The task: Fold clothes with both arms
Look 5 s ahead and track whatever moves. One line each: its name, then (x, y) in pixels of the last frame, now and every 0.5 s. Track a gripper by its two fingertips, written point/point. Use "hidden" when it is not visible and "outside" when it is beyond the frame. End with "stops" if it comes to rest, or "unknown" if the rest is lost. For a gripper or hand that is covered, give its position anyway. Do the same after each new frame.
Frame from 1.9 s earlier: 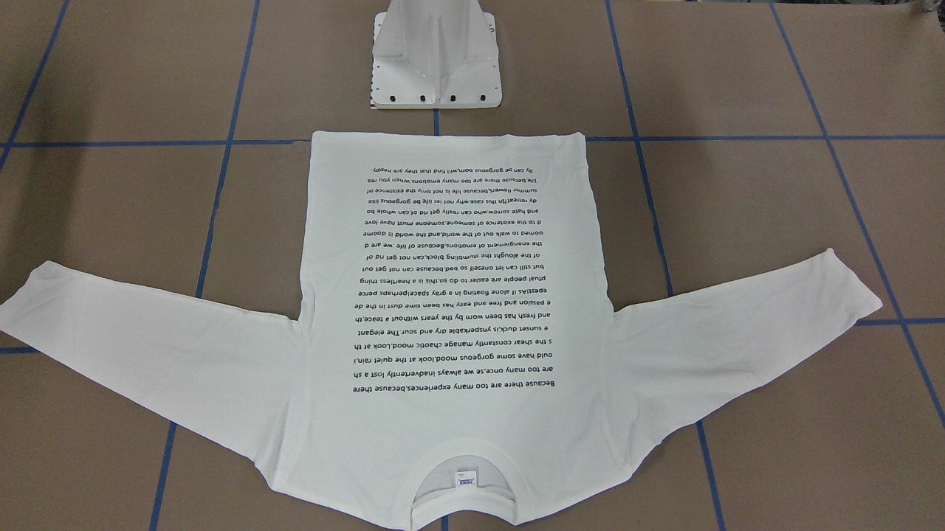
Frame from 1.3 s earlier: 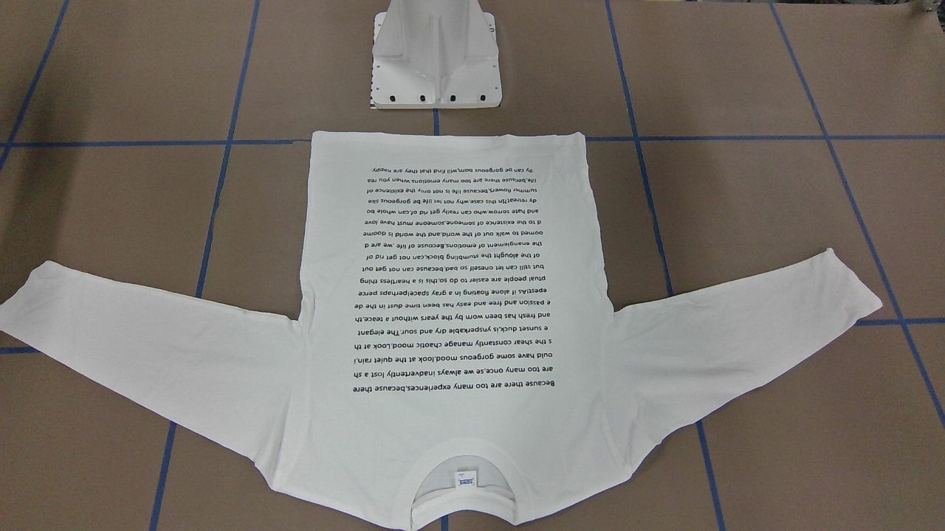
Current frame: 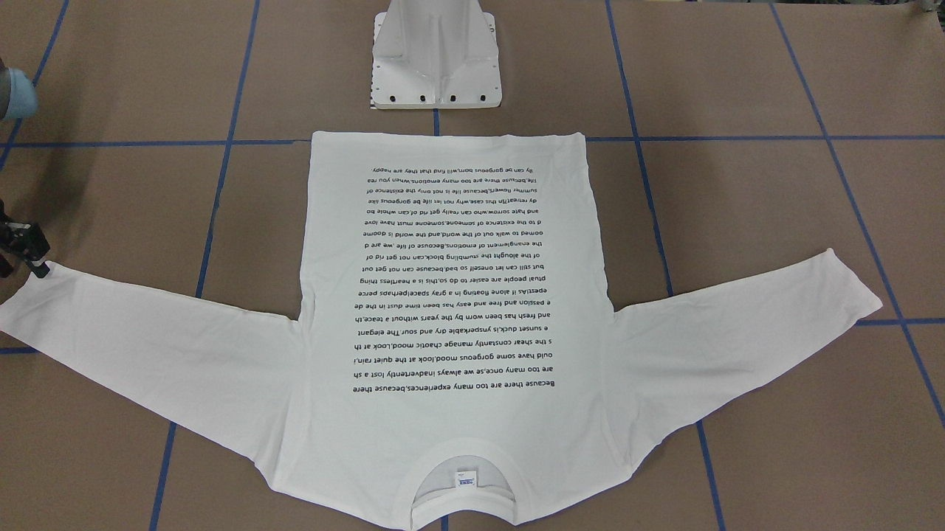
white long-sleeve printed shirt: (447, 339) (447, 339) (455, 339) (463, 339) (472, 339) (482, 338) (491, 337) stops
robot's left gripper: outside outside outside outside outside outside outside outside outside/(941, 199) (914, 263)/(857, 240) (879, 270)/(827, 249)
robot's right gripper: (45, 275)/(9, 275) (42, 278)/(29, 278) (45, 277)/(45, 277) (78, 282)/(77, 282) (213, 298)/(212, 298) (440, 323)/(440, 323) (576, 319)/(572, 319) (607, 307)/(555, 304) (497, 344)/(426, 337) (270, 352)/(192, 357) (149, 319)/(68, 331)

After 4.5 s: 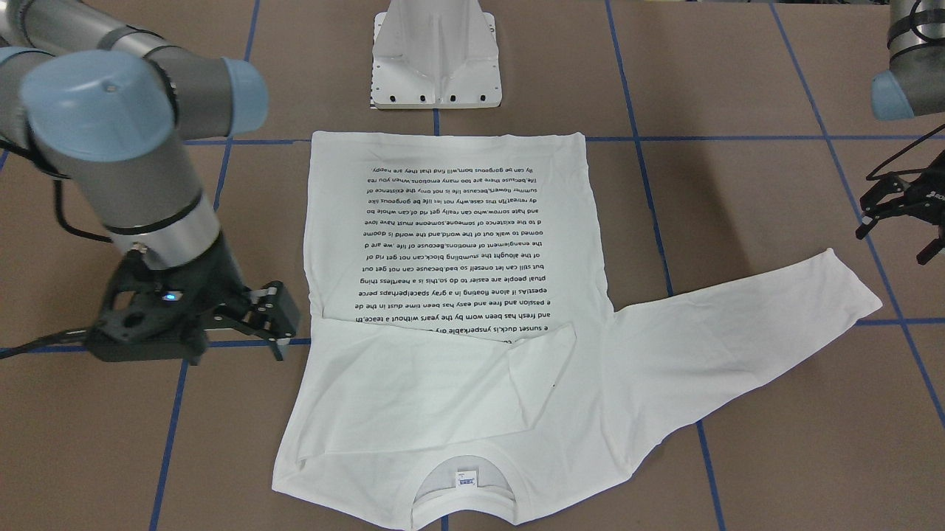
white long-sleeve printed shirt: (498, 336) (498, 336) (498, 336) (498, 336) (498, 336) (490, 336) (481, 336) (472, 336) (463, 336) stops
robot's left gripper: (917, 262)/(860, 239) (880, 270)/(828, 249) (858, 269)/(811, 247) (838, 265)/(817, 255) (823, 261)/(822, 261) (812, 276)/(811, 276) (751, 323)/(750, 323) (584, 324)/(583, 324) (433, 314)/(432, 314) (398, 279)/(372, 268) (496, 226)/(441, 202)
robot's right gripper: (282, 354)/(205, 358) (151, 320)/(70, 331) (140, 315)/(60, 327) (140, 311)/(60, 324) (141, 309)/(60, 322) (139, 308)/(59, 320) (137, 308)/(58, 320) (137, 308)/(57, 320) (137, 308)/(58, 319) (146, 300)/(68, 311) (225, 224)/(160, 229)

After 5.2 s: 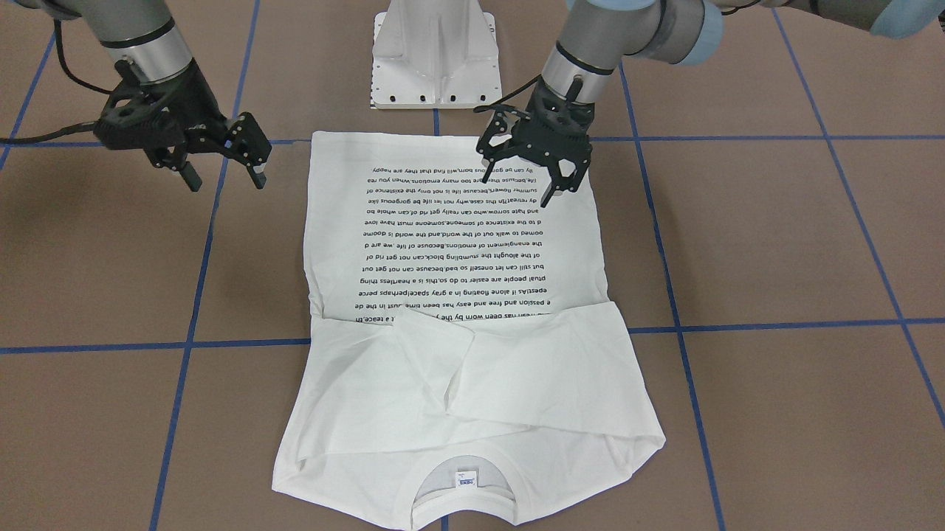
white long-sleeve printed shirt: (462, 336) (462, 336) (462, 336) (462, 336) (462, 336) (462, 336) (462, 335) (462, 333) (462, 333) (462, 332) (460, 306)
robot's left gripper: (538, 205)/(485, 183) (599, 166)/(553, 149) (592, 141)/(550, 132) (588, 142)/(556, 137) (582, 145)/(557, 142) (576, 146)/(565, 145) (563, 132)/(562, 132) (558, 120)/(557, 120) (558, 119)/(558, 118) (558, 117)/(557, 117) (560, 82)/(559, 82)
robot's right gripper: (259, 189)/(200, 191) (301, 123)/(250, 123) (302, 115)/(252, 114) (302, 115)/(252, 114) (303, 115)/(253, 114) (307, 116)/(257, 115) (313, 123)/(275, 121) (329, 132)/(299, 131) (331, 140)/(304, 140) (320, 142)/(319, 142) (306, 107)/(305, 107)

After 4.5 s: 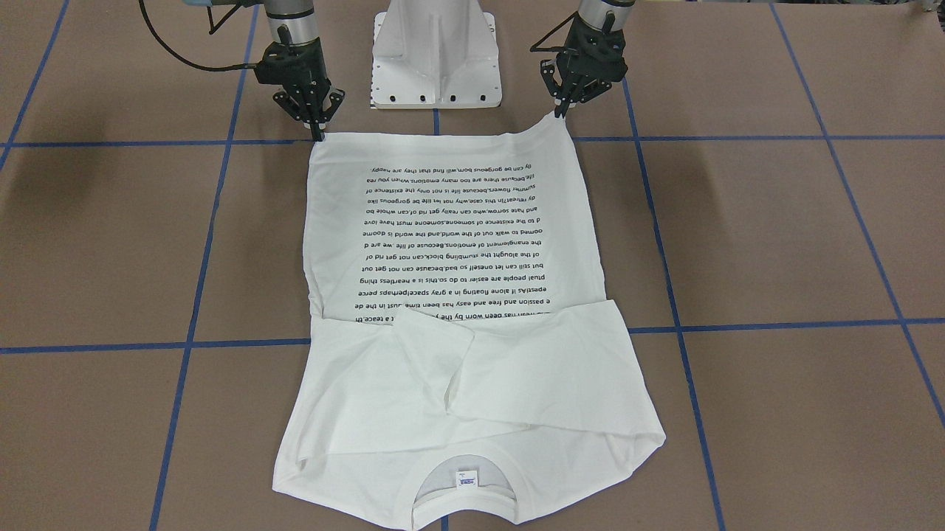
white long-sleeve printed shirt: (462, 333) (460, 307) (458, 281) (457, 264) (468, 313) (471, 330) stops
robot's left gripper: (558, 117)/(557, 117) (559, 87)/(559, 86) (565, 32)/(565, 31) (602, 124)/(601, 124) (629, 266)/(628, 266) (627, 365)/(627, 365) (641, 378)/(625, 375) (668, 327)/(615, 311) (630, 254)/(581, 241) (598, 238)/(562, 230) (579, 236)/(578, 236)
robot's right gripper: (320, 142)/(319, 142) (308, 111)/(307, 111) (275, 46)/(273, 46) (268, 124)/(266, 124) (267, 267)/(265, 267) (300, 381)/(298, 381) (304, 399)/(300, 399) (336, 394)/(284, 387) (343, 388)/(278, 381) stops

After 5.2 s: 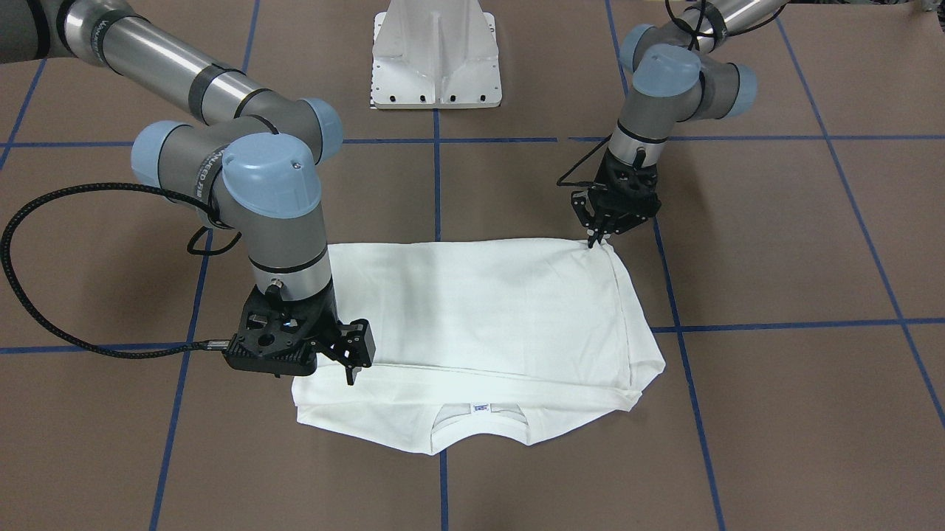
white long-sleeve printed shirt: (472, 336) (519, 368) (540, 386) (543, 393) (545, 398) (545, 398) (545, 398) (545, 398) (542, 397) (523, 382) (492, 353)
robot's left gripper: (593, 248)/(592, 247) (674, 334)/(672, 333) (700, 428)/(698, 428) (719, 467)/(698, 464) (746, 454)/(681, 441) (748, 452)/(682, 438) (748, 452)/(682, 438) (751, 447)/(685, 433) (752, 443)/(686, 430) (753, 439)/(687, 425) (754, 434)/(688, 420)
robot's right gripper: (349, 379)/(283, 373) (366, 366)/(302, 361) (387, 350)/(326, 344) (411, 332)/(355, 326) (413, 321)/(371, 311) (410, 314)/(372, 304) (403, 314)/(378, 307) (403, 316)/(379, 310) (393, 316)/(389, 315) (369, 285)/(367, 285) (386, 194)/(384, 193)

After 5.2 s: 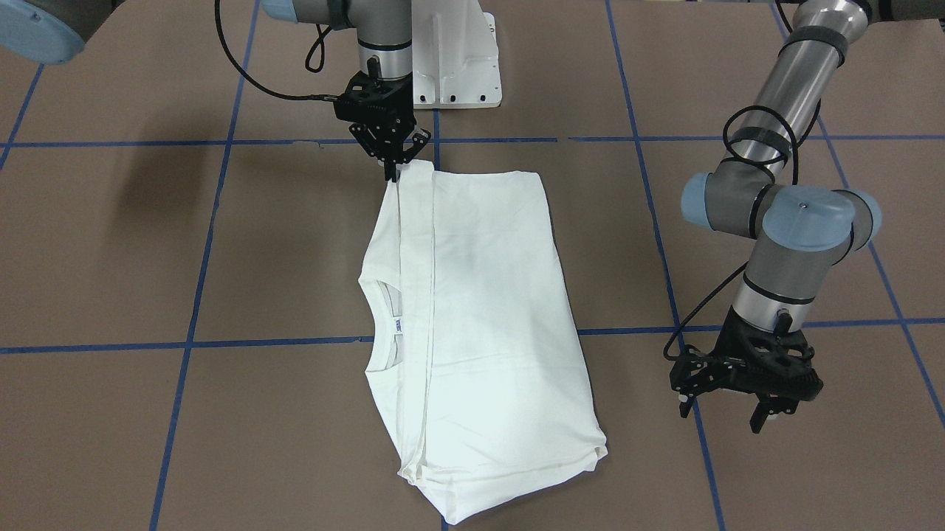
white long-sleeve printed shirt: (480, 342) (480, 342) (480, 342) (476, 341) (471, 340) (463, 338) (448, 333) (427, 323) stops
robot's left gripper: (751, 430)/(685, 415) (745, 409)/(681, 392) (743, 404)/(679, 386) (743, 404)/(679, 386) (743, 404)/(679, 386) (742, 404)/(678, 386) (742, 404)/(678, 386) (740, 403)/(677, 385) (739, 403)/(675, 385) (737, 402)/(674, 384) (670, 348)/(614, 332)
robot's right gripper: (394, 182)/(390, 181) (410, 203)/(374, 197) (442, 236)/(392, 230) (443, 249)/(395, 243) (426, 251)/(391, 247) (404, 252)/(399, 252) (388, 251)/(387, 251) (338, 243)/(332, 243) (342, 250)/(307, 247) (293, 265)/(291, 265) (310, 267)/(298, 267)

